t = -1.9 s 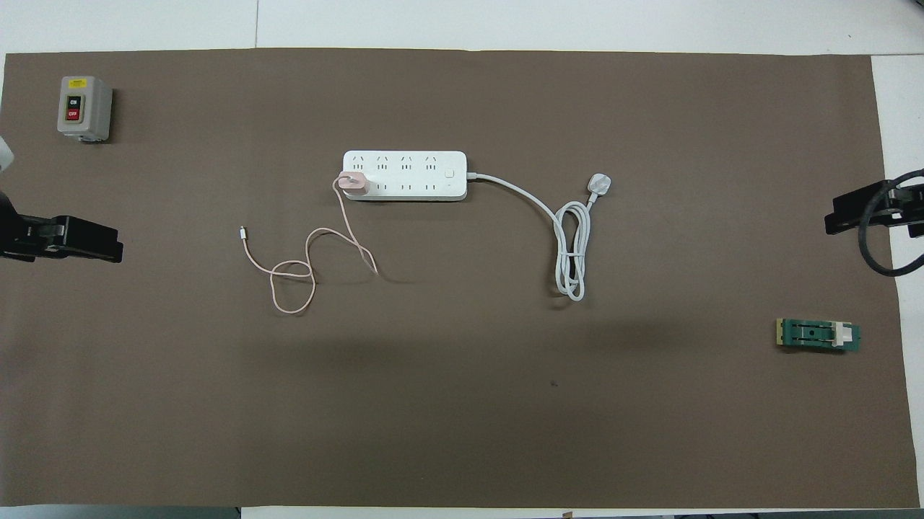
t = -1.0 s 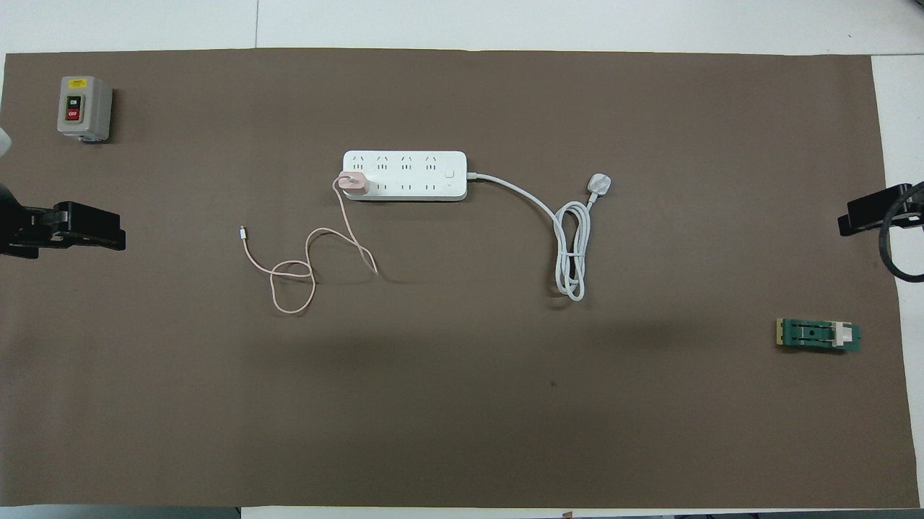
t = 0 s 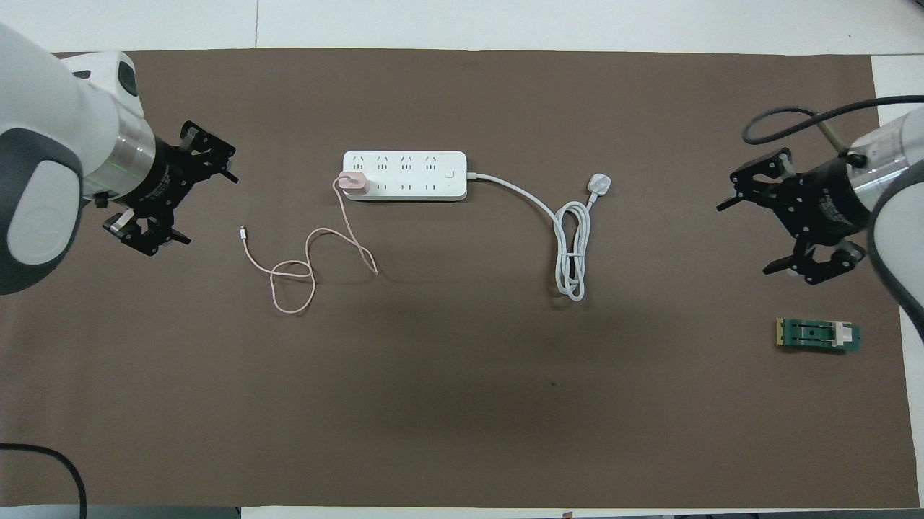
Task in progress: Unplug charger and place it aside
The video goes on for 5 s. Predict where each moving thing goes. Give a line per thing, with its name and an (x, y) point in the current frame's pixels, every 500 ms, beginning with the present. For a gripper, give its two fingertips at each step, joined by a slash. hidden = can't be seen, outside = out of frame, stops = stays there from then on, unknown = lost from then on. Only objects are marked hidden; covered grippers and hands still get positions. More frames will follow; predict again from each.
robot's left gripper: (228, 176)/(185, 234) (265, 126)/(253, 187) (321, 122)/(318, 175) (329, 117)/(328, 170) (313, 113)/(310, 166) (315, 127)/(312, 178) (340, 140)/(336, 191) (351, 154)/(347, 200) (351, 165)/(349, 210) (356, 168)/(354, 207) (354, 167)/(353, 204)
robot's right gripper: (763, 265)/(721, 207) (623, 235)/(615, 172) (541, 218)/(544, 162) (492, 246)/(487, 193) (477, 245)/(467, 195) (472, 226)/(459, 178) (469, 212)/(457, 165) (471, 194)/(462, 147) (469, 194)/(463, 147) (459, 189)/(453, 140) (448, 185)/(444, 135)

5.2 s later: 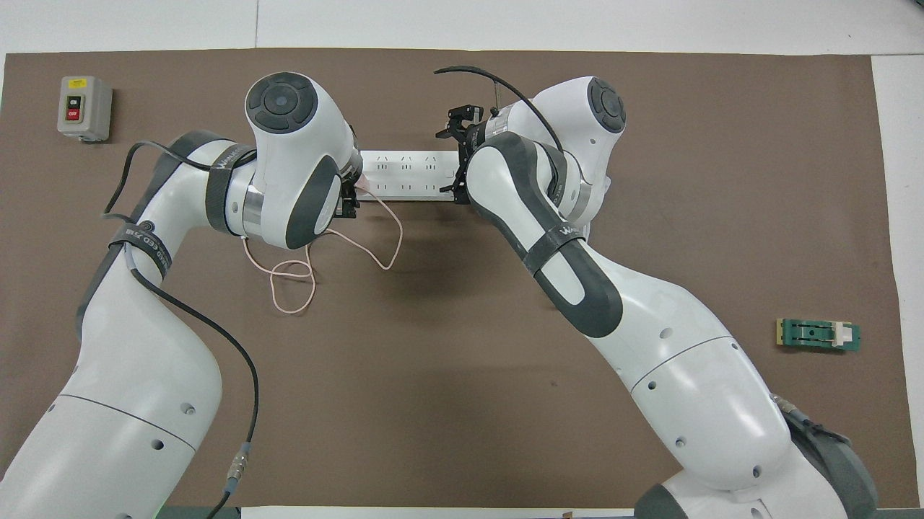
pink charger with cable: (354, 182) (354, 182) (354, 182) (354, 182) (354, 182) (353, 183) (352, 183) (342, 185) (307, 179) (214, 175) (136, 202)
robot's left gripper: (353, 166)/(352, 203) (353, 167)/(352, 203) (353, 168)/(352, 202) (352, 168)/(351, 201) (351, 167)/(350, 201) (350, 175)/(350, 192) (350, 175)/(350, 192) (339, 177)/(337, 194) (314, 169)/(306, 187) (226, 163)/(206, 174) (146, 193)/(124, 194)
robot's right gripper: (444, 187)/(441, 137) (441, 193)/(439, 144) (432, 202)/(429, 154) (437, 200)/(433, 151) (444, 197)/(442, 152) (444, 197)/(442, 152) (444, 197)/(442, 152) (444, 197)/(442, 152) (445, 199)/(442, 151) (444, 193)/(441, 143) (485, 200)/(471, 148)

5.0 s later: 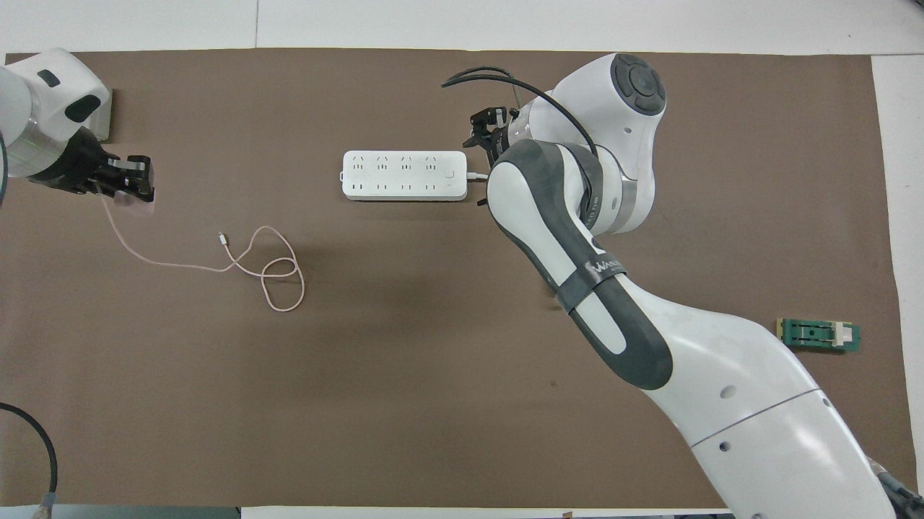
pink charger with cable: (136, 202) (170, 222) (191, 254) (204, 278) (196, 284) (185, 286) stops
robot's left gripper: (145, 193)/(124, 194) (185, 213)/(166, 213) (195, 249)/(178, 250) (214, 275)/(197, 276) (205, 278)/(183, 280) (180, 268)/(131, 275) (144, 244)/(90, 250) (98, 239)/(33, 244) (71, 262)/outside (100, 251)/(19, 256) (113, 253)/(32, 255)
robot's right gripper: (484, 200)/(471, 147) (578, 208)/(538, 164) (645, 198)/(588, 177) (745, 188)/(673, 185) (803, 206)/(725, 205) (824, 206)/(748, 200) (850, 225)/(774, 222) (859, 243)/(783, 240) (869, 240)/(792, 236) (888, 241)/(811, 234) (902, 242)/(824, 233)

